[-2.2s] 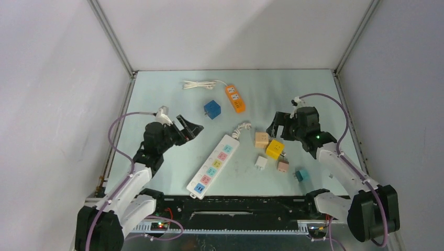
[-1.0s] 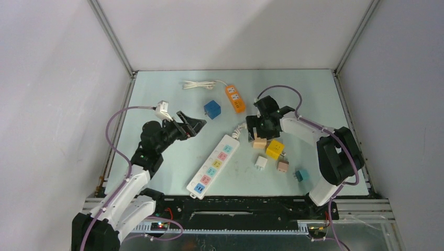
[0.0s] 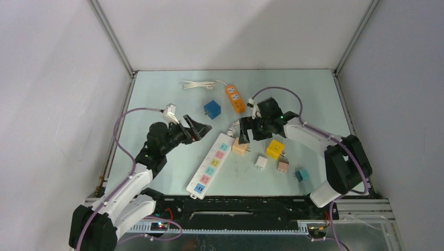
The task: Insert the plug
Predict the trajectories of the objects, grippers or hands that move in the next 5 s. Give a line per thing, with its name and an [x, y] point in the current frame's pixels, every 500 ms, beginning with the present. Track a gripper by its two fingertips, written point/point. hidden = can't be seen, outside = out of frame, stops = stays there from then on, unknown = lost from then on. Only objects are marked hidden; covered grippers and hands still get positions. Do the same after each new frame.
beige cube plug: [240, 146] [238, 149] [237, 153] [235, 155] hidden hidden [237, 140] [242, 141] [241, 149] [237, 157] [238, 155]
robot's left gripper: [199, 130]/[210, 127] [200, 133]/[211, 130] [199, 135]/[211, 132] [195, 137]/[208, 133] [185, 136]/[199, 132] [188, 139]/[202, 135] [195, 131]/[208, 135] [204, 125]/[212, 142] [221, 133]/[223, 156] [233, 144]/[234, 166] [238, 145]/[239, 163]
robot's right gripper: [239, 142]/[255, 139] [231, 154]/[244, 149] [236, 155]/[251, 145] [233, 163]/[243, 149] [235, 163]/[241, 153] [236, 153]/[243, 143] [236, 151]/[242, 140] [240, 152]/[243, 139] [239, 160]/[242, 146] [237, 166]/[239, 151] [236, 165]/[238, 149]

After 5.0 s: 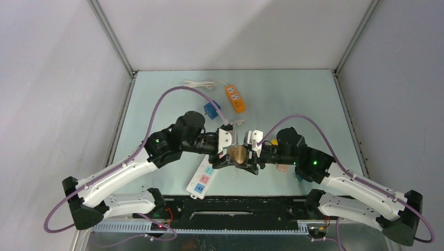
beige cube plug: [238, 155] [237, 153] [239, 153] hidden hidden hidden [202, 153] [217, 158] [214, 150] [212, 142] [222, 137]
white power strip: [211, 166] [211, 166] [211, 166] [211, 166] [211, 166] [211, 166] [215, 166] [241, 166] stops
robot's left gripper: [238, 145]/[238, 163] [239, 144]/[239, 163] [240, 144]/[240, 161] [238, 143]/[240, 157] [196, 130]/[207, 136] [183, 147]/[194, 148] [196, 149]/[207, 151] [211, 155]/[222, 156] [202, 145]/[212, 148] [204, 137]/[214, 143] [217, 128]/[226, 136]
robot's right gripper: [236, 165]/[238, 149] [236, 163]/[239, 147] [237, 162]/[240, 146] [238, 160]/[244, 143] [242, 139]/[258, 129] [227, 149]/[240, 148] [223, 143]/[234, 147] [224, 137]/[234, 140] [233, 144]/[246, 145] [233, 160]/[246, 158] [247, 148]/[261, 146]

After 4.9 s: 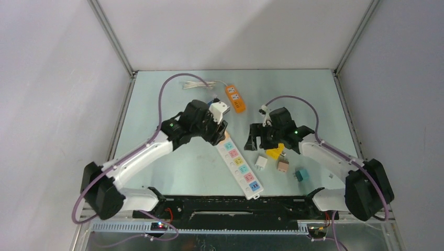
beige cube plug: [221, 137] [229, 137] [230, 139] [230, 140] [230, 141] [230, 141] [229, 142] [229, 143] [232, 141] stops
robot's left gripper: [216, 130]/[224, 138] [225, 130]/[231, 138] [227, 135]/[233, 143] [228, 133]/[235, 141] [227, 135]/[234, 143] [226, 136]/[232, 144] [225, 137]/[232, 146] [225, 139]/[233, 147] [228, 138]/[236, 146] [230, 136]/[238, 145] [227, 122]/[241, 136]
robot's right gripper: [245, 148]/[259, 146] [257, 146]/[271, 145] [258, 146]/[272, 146] [258, 146]/[272, 145] [258, 146]/[272, 145] [258, 146]/[272, 145] [258, 146]/[272, 145] [258, 145]/[272, 145] [260, 144]/[274, 144] [261, 143]/[275, 143] [263, 143]/[277, 143]

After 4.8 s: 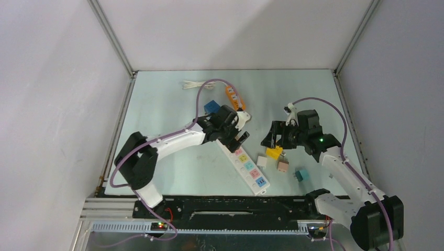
yellow cube plug: [275, 150] [275, 150] [275, 150] [269, 148] [269, 148] [268, 148] [268, 148] [267, 136] [266, 124] stops
robot's left gripper: [226, 134]/[239, 147] [222, 113]/[238, 127] [221, 132]/[236, 141] [221, 131]/[236, 140] [223, 136]/[238, 145] [223, 137]/[238, 146] [222, 136]/[236, 145] [221, 130]/[236, 138] [236, 128]/[249, 131] [251, 127]/[266, 130] [257, 128]/[270, 131]
robot's right gripper: [262, 143]/[276, 143] [267, 142]/[282, 143] [271, 142]/[286, 146] [260, 140]/[275, 143] [263, 141]/[279, 142] [259, 144]/[276, 142] [260, 145]/[273, 143] [263, 133]/[275, 132] [262, 119]/[272, 122] stops

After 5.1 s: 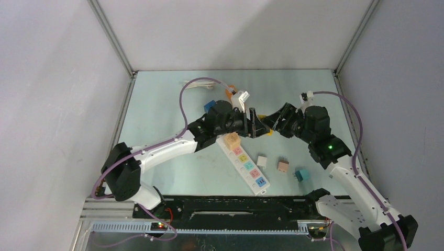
yellow cube plug: [264, 125] [262, 125] [239, 118] [236, 136] [234, 135] [233, 142] [240, 152] [245, 157] [246, 157] stops
robot's left gripper: [259, 127]/[269, 130] [257, 127]/[266, 130] [234, 119]/[243, 124] [236, 139]/[233, 151] [231, 135]/[236, 145] [224, 140]/[232, 149] [233, 151]/[241, 160] [239, 155]/[247, 165] [239, 155]/[247, 165] [239, 151]/[247, 160] [240, 151]/[248, 160]
robot's right gripper: [262, 120]/[270, 124] [262, 120]/[274, 126] [271, 125]/[285, 126] [269, 131]/[283, 131] [268, 133]/[283, 133] [268, 136]/[283, 136] [269, 137]/[285, 137] stops

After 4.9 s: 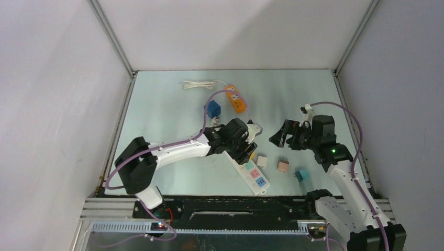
robot's left gripper: [240, 151]/[248, 160] [240, 151]/[248, 160] [238, 152]/[246, 161] [238, 153]/[246, 162] [239, 153]/[247, 162] [241, 153]/[249, 161] [243, 151]/[252, 159] [242, 151]/[252, 160] [234, 129]/[250, 143] [204, 125]/[223, 131] [205, 116]/[222, 120]

